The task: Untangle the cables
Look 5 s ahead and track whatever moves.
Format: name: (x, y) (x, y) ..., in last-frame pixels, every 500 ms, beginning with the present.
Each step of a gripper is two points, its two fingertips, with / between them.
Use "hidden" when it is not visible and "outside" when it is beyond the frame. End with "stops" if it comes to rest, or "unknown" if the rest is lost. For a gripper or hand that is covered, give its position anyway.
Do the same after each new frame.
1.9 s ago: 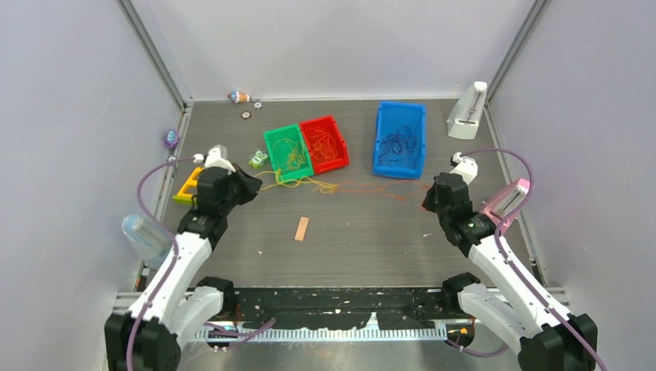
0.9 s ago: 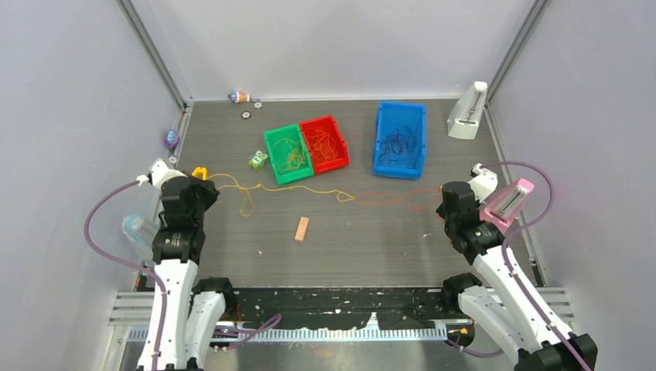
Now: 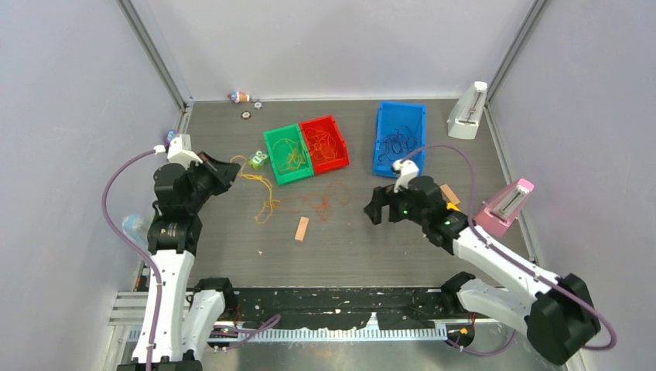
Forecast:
yellow cable: (261, 191) (260, 182) (258, 173) (253, 165) (250, 158) (253, 151) (256, 143) (269, 135) (282, 133) (286, 147) (289, 155)
orange cable: (319, 202) (318, 205) (317, 207) (329, 212) (360, 212) (377, 214) (394, 216) stops
robot's left gripper: (237, 164)/(237, 164) (234, 145)/(235, 145) (234, 136)/(234, 136) (221, 126)/(222, 126) (190, 131)/(191, 130) (214, 133)/(214, 133) (239, 109)/(239, 109) (257, 83)/(258, 83) (267, 91)/(268, 91) (268, 123)/(269, 123) (278, 140)/(279, 140)
robot's right gripper: (365, 209)/(390, 201) (306, 214)/(322, 193) (276, 203)/(291, 180) (296, 201)/(297, 200) (383, 179)/(384, 179) (418, 193)/(419, 194) (412, 194)/(413, 194) stops

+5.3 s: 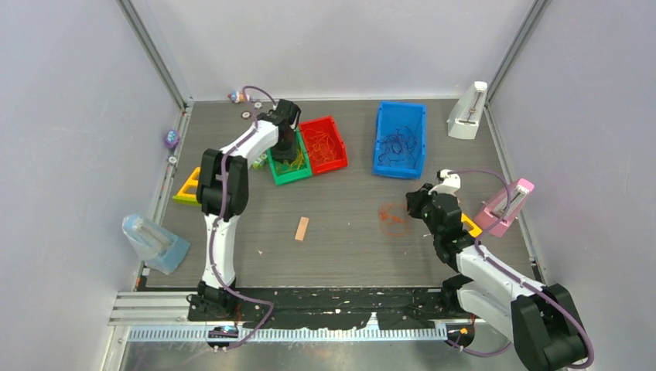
orange cable: (394, 216) (394, 217) (394, 220) (395, 223) (380, 210) (341, 188) (326, 163) (330, 134) (328, 137) (332, 151) (339, 165)
robot's left gripper: (283, 161)/(289, 161) (272, 146)/(297, 145) (269, 159)/(298, 157) (266, 181)/(294, 180) (257, 201)/(284, 199) (258, 213)/(283, 211) (254, 210)/(279, 209) (256, 212)/(282, 210) stops
robot's right gripper: (407, 194)/(411, 195) (395, 195)/(422, 201) (387, 207)/(414, 211) (397, 217)/(399, 217) (373, 187)/(374, 187) (338, 143)/(339, 143) (322, 109)/(323, 109) (332, 67)/(333, 67) (326, 65)/(327, 65) (346, 132)/(347, 132) (328, 115)/(330, 115)

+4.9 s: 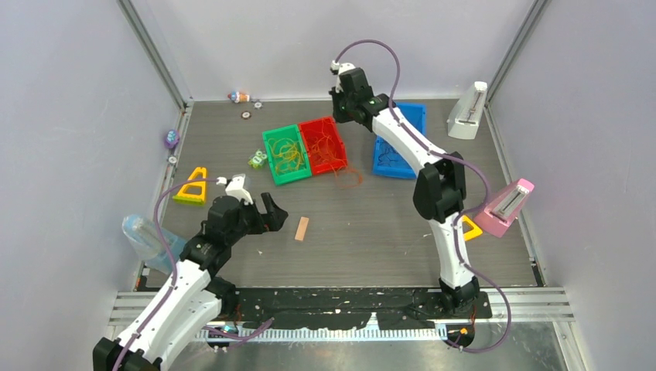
orange cable: (339, 164) (340, 167) (340, 167) (340, 168) (336, 171) (330, 155) (330, 151) stops
robot's left gripper: (260, 214)/(286, 212) (260, 214)/(285, 212) (260, 214)/(286, 212) (260, 214)/(285, 212) (260, 214)/(285, 212) (261, 215)/(286, 213) (260, 215)/(286, 213) (260, 215)/(286, 213) (257, 211)/(283, 208) (246, 200)/(274, 199) (224, 199)/(256, 198)
robot's right gripper: (333, 116)/(334, 116) (324, 143)/(348, 135) (337, 163)/(361, 153) (343, 174)/(360, 166) (350, 177)/(350, 177) (333, 153)/(334, 152) (333, 139)/(334, 138) (328, 153)/(333, 149) (329, 131)/(355, 115) (377, 170)/(406, 160) (411, 189)/(443, 186)

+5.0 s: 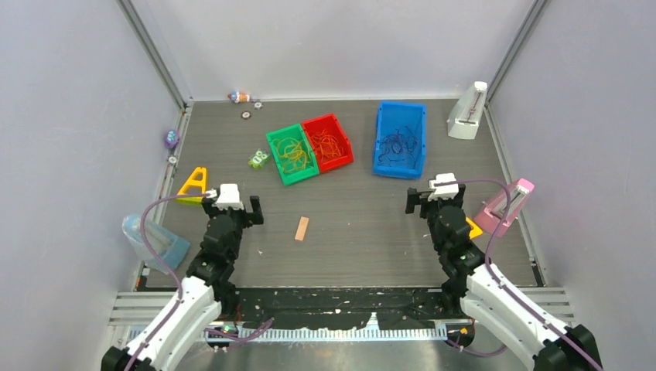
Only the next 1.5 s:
robot's left gripper: (225, 199)/(256, 198) (214, 190)/(244, 188) (214, 180)/(244, 179) (215, 180)/(245, 179)
robot's right gripper: (411, 189)/(443, 186) (433, 183)/(463, 186) (430, 172)/(460, 175) (430, 172)/(460, 176)

